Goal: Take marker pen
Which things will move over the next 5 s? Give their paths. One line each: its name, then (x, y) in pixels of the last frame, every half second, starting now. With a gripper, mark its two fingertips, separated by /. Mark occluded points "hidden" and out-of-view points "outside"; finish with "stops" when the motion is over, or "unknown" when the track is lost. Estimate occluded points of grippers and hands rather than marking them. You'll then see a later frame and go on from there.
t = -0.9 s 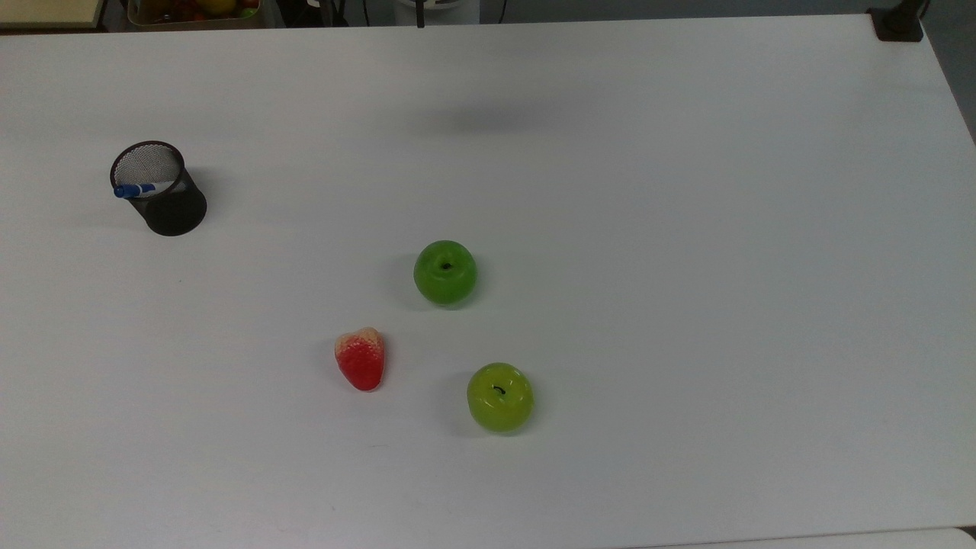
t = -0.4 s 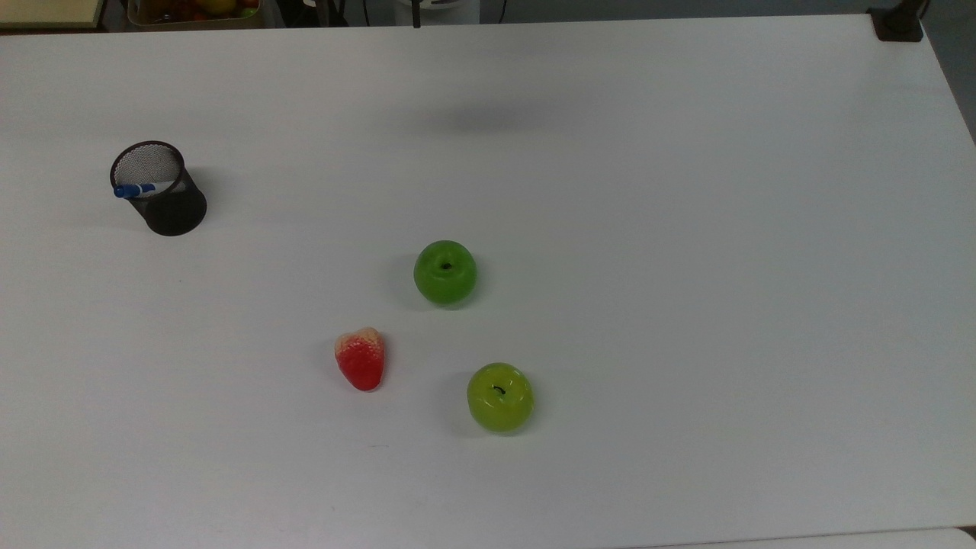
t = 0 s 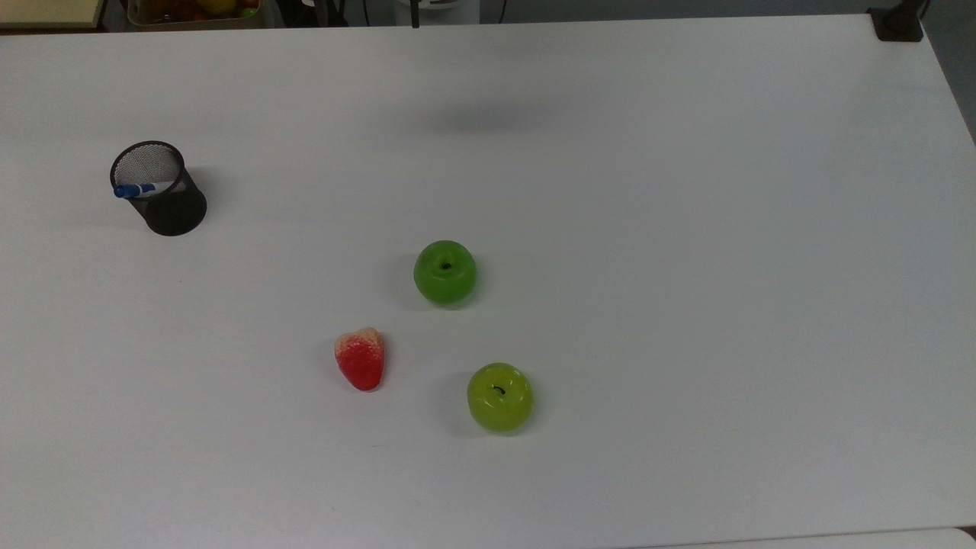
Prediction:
blue and white marker pen: (148, 189) (148, 189) (148, 189) (148, 189) (148, 189) (148, 189) (148, 189) (148, 189) (143, 188) (134, 184) (105, 161)
black two-finger robot gripper: (322, 24)/(415, 26) outside outside (75, 44)/(157, 63) (53, 110)/(136, 130) (66, 154)/(145, 168) (88, 184)/(146, 190) (109, 196)/(135, 196) (111, 197)/(130, 199) (104, 194)/(122, 199) (68, 165)/(88, 170)

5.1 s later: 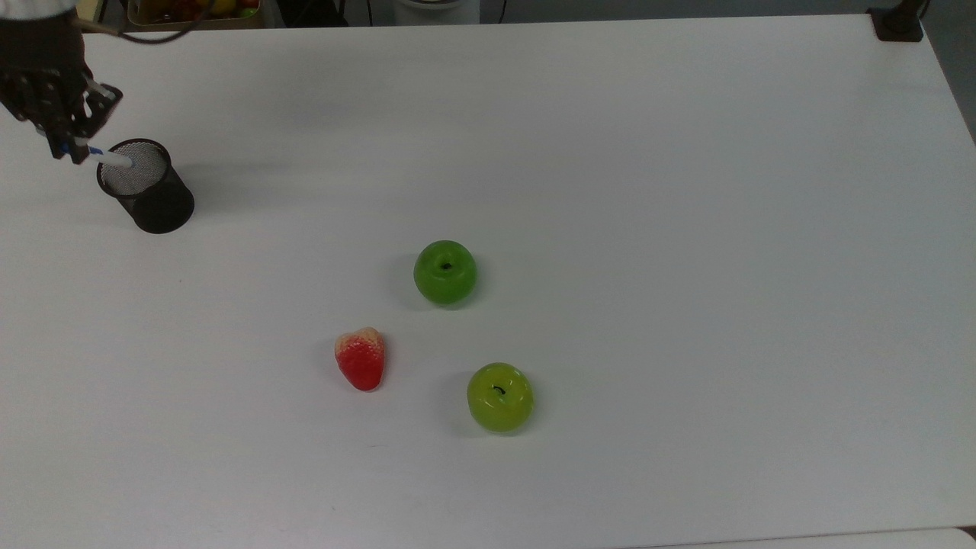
blue and white marker pen: (96, 154) (80, 119) (217, 135) (363, 111) (466, 88) (490, 108) hidden hidden (506, 157) stops
black two-finger robot gripper: (58, 156)/(78, 162) (34, 110)/(55, 116) (182, 139)/(203, 142) (344, 129)/(365, 129) (459, 117)/(479, 116) (485, 138)/(505, 137) (500, 165)/(520, 164) (494, 178)/(530, 175) (478, 177)/(548, 170) (470, 171)/(548, 166) (405, 113)/(492, 116)

